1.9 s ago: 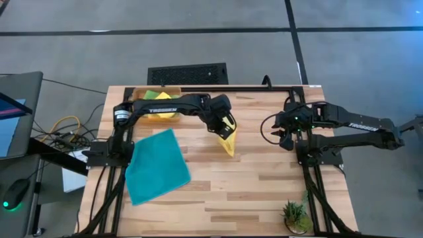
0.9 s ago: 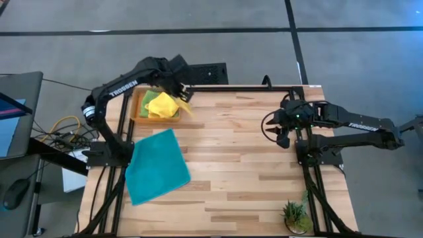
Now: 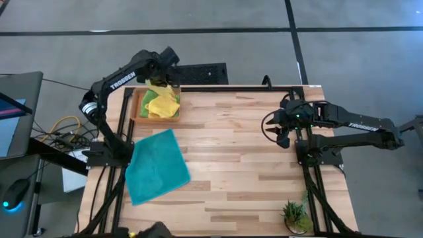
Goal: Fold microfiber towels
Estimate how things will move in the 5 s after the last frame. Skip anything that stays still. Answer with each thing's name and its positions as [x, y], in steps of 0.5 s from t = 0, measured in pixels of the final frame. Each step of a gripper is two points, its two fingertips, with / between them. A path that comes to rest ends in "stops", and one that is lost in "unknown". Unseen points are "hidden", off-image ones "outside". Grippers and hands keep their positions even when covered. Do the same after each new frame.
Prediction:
yellow towel: [162, 89] [161, 102] [161, 108] stops
teal towel: [156, 166] [156, 166] [156, 166] [156, 166] [156, 166] [156, 166] [156, 166] [156, 166] [161, 166] [180, 165] [185, 166]
robot's left gripper: [163, 84]/[163, 84] [165, 104]/[165, 104] [161, 111]/[164, 112] [156, 103]/[163, 105] [166, 107]/[172, 110] [161, 144]/[168, 147] [172, 157]/[178, 159] [174, 154]/[179, 157] [176, 158]/[181, 161] [208, 160]/[213, 163] [208, 148]/[212, 153]

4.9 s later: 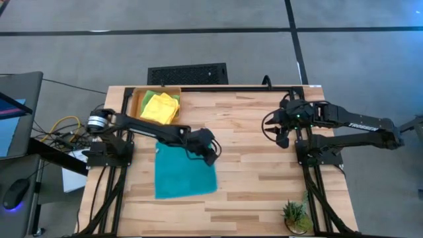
robot's left gripper: [213, 153]/[217, 157] [180, 160]/[184, 165] [158, 188]/[163, 194] [149, 196]/[153, 201] [149, 197]/[154, 203] [149, 198]/[154, 203] [150, 197]/[154, 203] [157, 191]/[161, 197] [166, 191]/[169, 198] [168, 195]/[170, 203] [171, 195]/[173, 202]
robot's right gripper: [265, 130]/[266, 123] [250, 142]/[250, 135] [231, 160]/[229, 153] [223, 180]/[219, 174] [219, 192]/[214, 187] [216, 190]/[211, 185] [215, 187]/[212, 183] [215, 173]/[215, 173] [213, 167]/[213, 167] [212, 162]/[212, 161] [212, 163]/[212, 163]

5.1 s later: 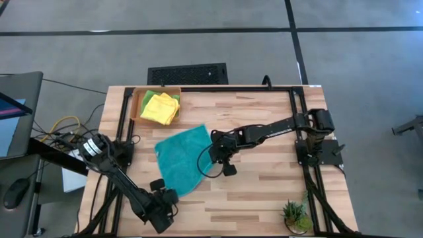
teal towel: [185, 160] [185, 160] [185, 158] [185, 151] [185, 146] stops
robot's left gripper: [171, 195]/[172, 202] [171, 199]/[171, 199] [168, 197]/[168, 197] [162, 181]/[162, 181] [159, 166]/[159, 166] [159, 158]/[159, 158] [155, 156]/[155, 156] [154, 156]/[154, 156] [155, 150]/[159, 152] [163, 158]/[167, 162] [173, 166]/[176, 169]
robot's right gripper: [212, 163]/[212, 163] [213, 163]/[213, 163] [214, 161]/[214, 161] [209, 141]/[209, 141] [205, 129]/[205, 129] [205, 125]/[205, 125] [203, 124]/[203, 124] [202, 127]/[202, 127] [201, 127]/[199, 122] [211, 119]/[210, 110] [217, 119]/[216, 109]

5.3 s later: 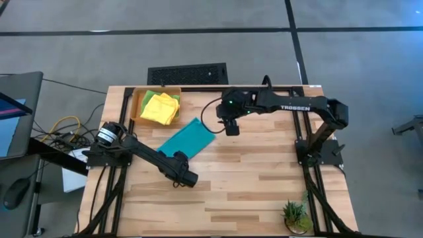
teal towel: [186, 145] [186, 145] [186, 144] [193, 135] [195, 130] [200, 124] [206, 117] [207, 115] stops
robot's left gripper: [169, 166]/[173, 169] [170, 169]/[172, 171] [174, 166]/[174, 166] [186, 145]/[186, 145] [191, 129]/[191, 129] [204, 120]/[204, 120] [207, 112]/[207, 112] [212, 108]/[212, 109] [210, 100]/[212, 106] [206, 116]/[207, 122] [203, 118]/[205, 123]
robot's right gripper: [219, 122]/[218, 112] [219, 125]/[218, 115] [228, 119]/[227, 109] [235, 119]/[234, 109] stops

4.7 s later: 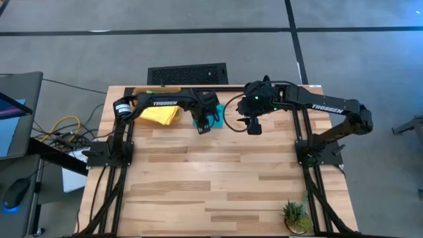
teal towel: [208, 114] [208, 114] [208, 114] [208, 114] [208, 114] [209, 114] [208, 114] [202, 108] [187, 94] [168, 82] [158, 87]
robot's left gripper: [203, 119]/[204, 124] [205, 111]/[206, 116] [200, 103]/[202, 108] [201, 121]/[202, 126] [203, 119]/[204, 125] [205, 120]/[205, 126] [205, 124]/[205, 125] [204, 115]/[204, 115] [192, 94]/[192, 94] [160, 75]/[160, 75] [152, 80]/[152, 80]

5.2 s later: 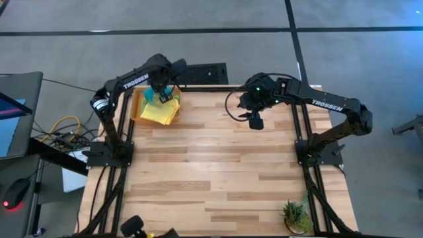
teal towel: [157, 93] [163, 100] [164, 104] stops
robot's left gripper: [154, 86]/[154, 86] [164, 100]/[164, 100] [166, 105]/[166, 106] [163, 104]/[167, 109] [163, 96]/[167, 102] [164, 103]/[169, 109] [164, 96]/[169, 101] [178, 97]/[178, 98] [177, 107]/[177, 107] [168, 113]/[168, 113] [162, 119]/[162, 119]
robot's right gripper: [239, 117]/[238, 107] [239, 117]/[238, 107] [239, 117]/[238, 107] [239, 117]/[238, 107] [241, 111]/[240, 101] [241, 110]/[241, 100] [243, 107]/[243, 97] [268, 94]/[268, 93] [284, 111]/[284, 111] [281, 120]/[281, 120] [274, 125]/[274, 124]

